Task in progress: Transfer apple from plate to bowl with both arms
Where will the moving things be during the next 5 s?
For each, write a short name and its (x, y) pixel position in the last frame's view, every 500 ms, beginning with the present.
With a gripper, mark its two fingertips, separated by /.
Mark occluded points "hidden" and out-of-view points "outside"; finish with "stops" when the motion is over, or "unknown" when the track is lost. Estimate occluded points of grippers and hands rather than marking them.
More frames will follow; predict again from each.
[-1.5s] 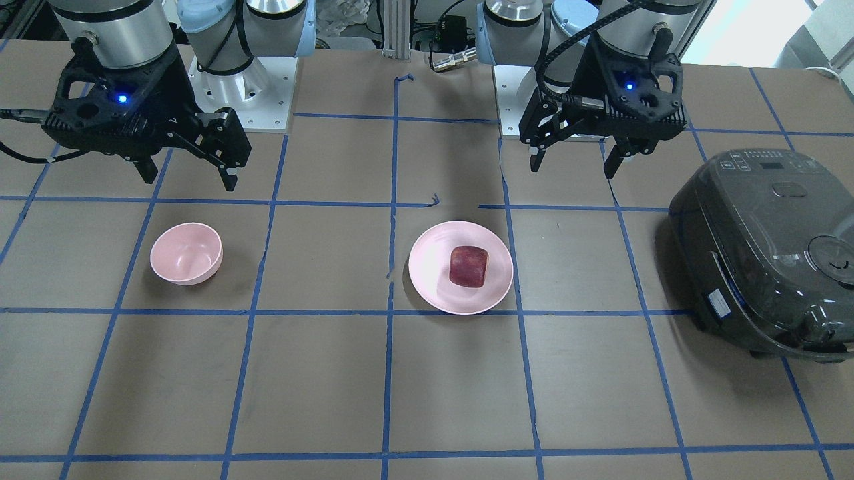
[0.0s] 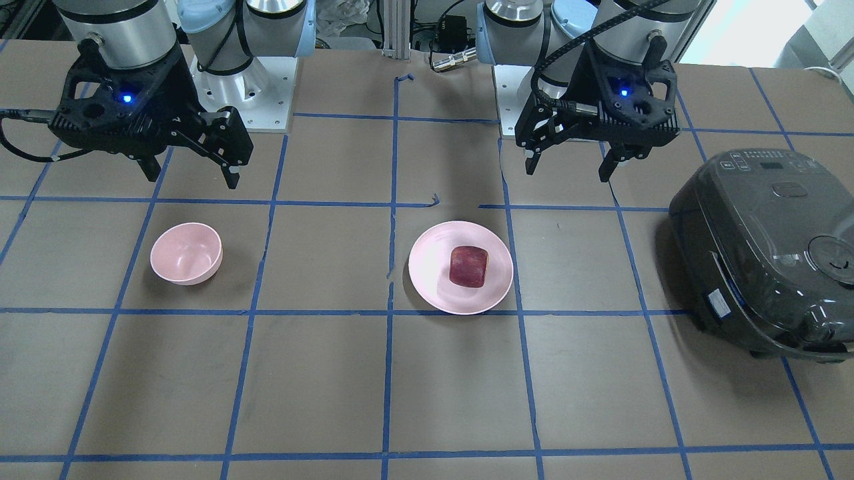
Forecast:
small pink bowl: (185, 253) (185, 253) (185, 253) (185, 253) (185, 253) (185, 253) (185, 253) (185, 253) (187, 253) (189, 253) (215, 259)
robot's left gripper: (602, 178)/(534, 173) (595, 197)/(529, 192) (593, 203)/(528, 198) (588, 205)/(523, 202) (559, 233)/(497, 233) (517, 253)/(462, 254) (492, 263)/(443, 264) (487, 275)/(440, 274) (492, 274)/(446, 273) stops
robot's right gripper: (232, 182)/(159, 176) (231, 182)/(159, 176) (230, 183)/(157, 176) (230, 183)/(157, 176) (230, 183)/(157, 176) (230, 183)/(158, 177) (234, 191)/(163, 191) (204, 223)/(143, 224) (174, 251)/(122, 250) (187, 258)/(152, 259) (171, 262)/(167, 262)

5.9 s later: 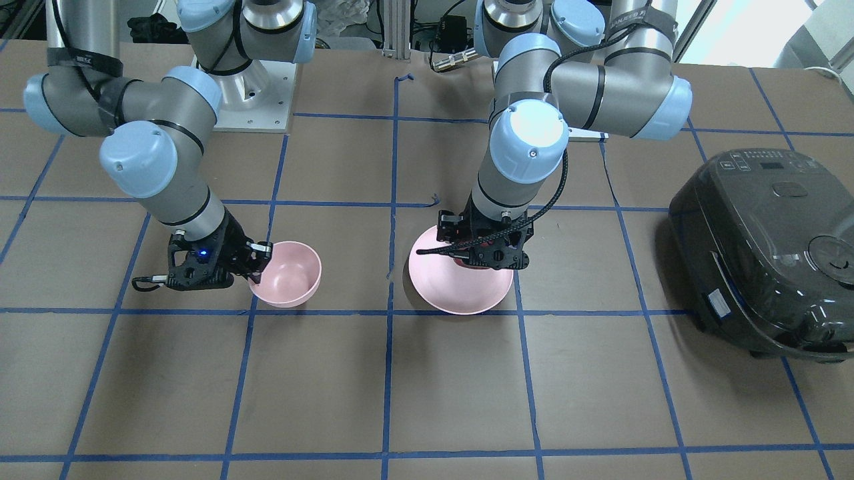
dark red apple: (476, 253) (493, 235) (451, 238) (402, 243) (353, 247) (321, 263) (305, 271) stops
small pink bowl: (286, 273) (307, 273) stops
robot's left gripper: (494, 253)/(456, 251) (515, 232)/(476, 229) (505, 233)/(466, 231) (452, 244)/(413, 243) (377, 249)/(337, 249) (331, 262)/(290, 266) (327, 275)/(288, 281) (332, 276)/(291, 283) (353, 271)/(300, 279) (469, 252)/(412, 253) (573, 218)/(510, 214)
robot's right gripper: (254, 278)/(252, 278) (285, 272)/(281, 272) (278, 270)/(237, 273) (226, 224)/(162, 224) (197, 179)/(121, 178) (197, 173)/(120, 172) stops

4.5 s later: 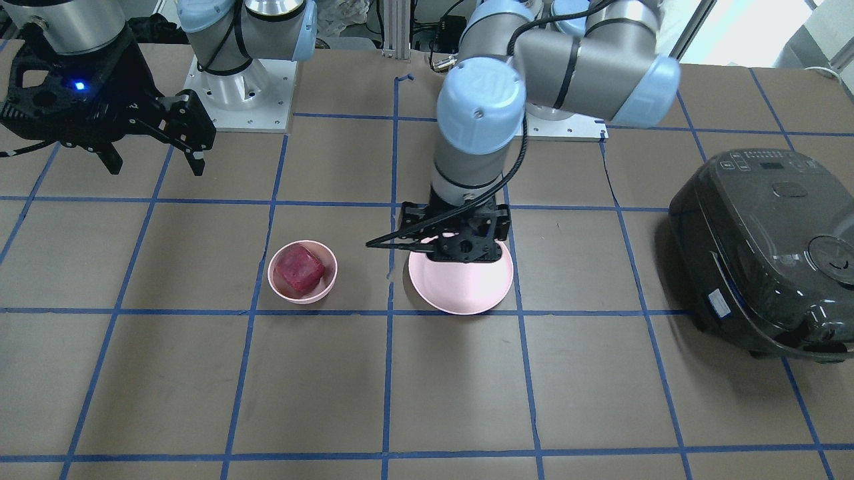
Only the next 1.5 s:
robot's left gripper: (476, 250)/(419, 250) (578, 216)/(514, 212) (599, 200)/(533, 194) (604, 194)/(537, 187)

